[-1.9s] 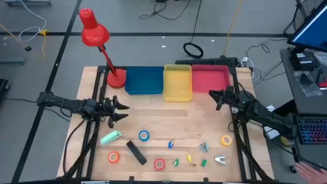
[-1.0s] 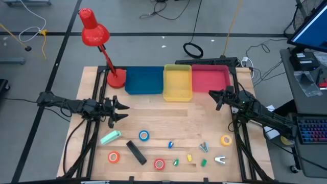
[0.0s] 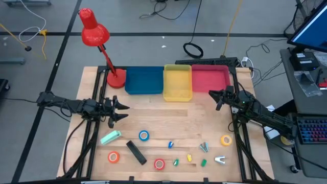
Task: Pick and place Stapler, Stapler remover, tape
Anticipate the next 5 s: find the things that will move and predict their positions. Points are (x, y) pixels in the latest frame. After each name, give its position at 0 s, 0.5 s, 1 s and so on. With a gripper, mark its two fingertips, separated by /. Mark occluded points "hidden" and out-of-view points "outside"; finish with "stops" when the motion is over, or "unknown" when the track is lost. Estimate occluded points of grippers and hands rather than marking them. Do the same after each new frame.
robot's left gripper: (130, 109)/(129, 115) (130, 109)/(129, 115) (130, 109)/(129, 115) (127, 103)/(125, 108) (134, 112)/(132, 116) (141, 140)/(144, 141) (128, 156)/(134, 154) (132, 150)/(137, 149) (131, 150)/(135, 155) (137, 143)/(135, 151) (133, 143)/(129, 150)

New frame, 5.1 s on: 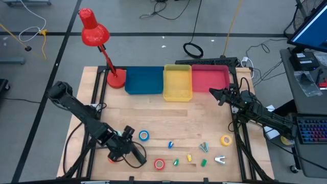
black stapler: (136, 152) (136, 152) (137, 152) (142, 148) (156, 130) (165, 114) (167, 108) stops
robot's left gripper: (134, 143)/(129, 150) (134, 143)/(130, 149) (133, 143)/(130, 148) (134, 144)/(132, 149) (149, 127)/(148, 132) (158, 106)/(158, 111) (154, 105)/(155, 109) stops
robot's right gripper: (209, 90)/(210, 89) (209, 90)/(210, 89) (209, 90)/(210, 89) (210, 90)/(209, 90) (208, 91)/(208, 90) (192, 99)/(192, 97) (180, 100)/(180, 96) (173, 109)/(172, 99) (169, 111)/(168, 101) (165, 111)/(165, 100) (165, 109)/(165, 102)

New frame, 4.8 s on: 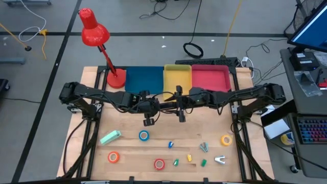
black stapler: (165, 106) (165, 107) (168, 99) (192, 82) (208, 75) (209, 75) (207, 75) stops
robot's left gripper: (155, 105)/(155, 110) (155, 105)/(155, 110) (153, 100)/(157, 113) (149, 109)/(154, 119) (152, 115)/(157, 126) (156, 120)/(160, 130) (158, 120)/(162, 131) stops
robot's right gripper: (165, 110)/(165, 101) (165, 108)/(165, 104) (167, 104)/(167, 100) (194, 78)/(197, 74) (205, 75)/(207, 72) (207, 77)/(209, 74) (204, 76)/(206, 72) (205, 75)/(207, 72) (206, 74)/(210, 70) (209, 77)/(213, 73) (209, 71)/(213, 68)

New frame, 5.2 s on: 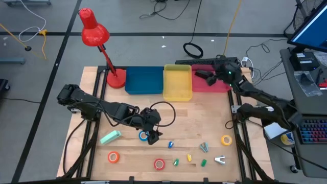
mint green stapler: (111, 137) (111, 137) (111, 137) hidden hidden hidden (111, 137) (111, 137) (111, 137) (117, 135) (130, 128)
robot's left gripper: (159, 123)/(163, 134) (142, 135)/(145, 146) (129, 141)/(133, 152) (112, 128)/(119, 138) (111, 128)/(118, 138) (105, 133)/(112, 142) (100, 134)/(108, 142) (101, 136)/(108, 144) (103, 141)/(106, 145) (109, 143)/(111, 146) (127, 132)/(129, 135)
robot's right gripper: (206, 69)/(210, 66) (203, 78)/(204, 77) (202, 83)/(202, 83) (202, 83)/(202, 83) (202, 84)/(202, 83) (202, 84)/(202, 83) (202, 84)/(202, 83) (202, 83)/(202, 83) (202, 83)/(202, 83) (202, 83)/(202, 83) (192, 96)/(192, 96)

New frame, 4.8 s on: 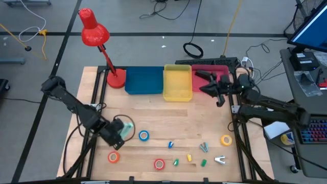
mint green stapler: (124, 132) (140, 122) (151, 121) (154, 120) (154, 120) (157, 119) (159, 119) (161, 118) (160, 118) (161, 117) (161, 115)
robot's left gripper: (119, 137)/(121, 140) (135, 126)/(136, 130) (144, 124)/(145, 129) (146, 124)/(148, 128) (147, 123)/(148, 127) (150, 120)/(151, 124) (153, 120)/(155, 124) (156, 120)/(157, 124) (156, 120)/(157, 124) (155, 120)/(157, 125) (150, 116)/(155, 128)
robot's right gripper: (199, 89)/(199, 88) (183, 108)/(182, 106) (173, 115)/(170, 108) (165, 122)/(161, 113) (160, 116)/(158, 105) (161, 118)/(158, 107) (162, 119)/(160, 108) (163, 118)/(161, 109) (162, 116)/(161, 112) (163, 116)/(162, 112) (164, 112)/(164, 108)

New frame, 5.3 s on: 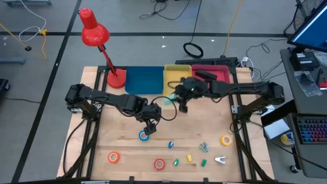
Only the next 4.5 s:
mint green stapler: (173, 99) (192, 81) (207, 75) (206, 77) (204, 77) (204, 79) stops
robot's right gripper: (171, 99)/(171, 95) (196, 76)/(198, 72) (202, 74)/(205, 72) (201, 76)/(203, 73) (199, 78)/(201, 75) (203, 82)/(205, 79) (204, 82)/(206, 79) (203, 82)/(207, 78) (203, 78)/(208, 73) (203, 86)/(205, 83)

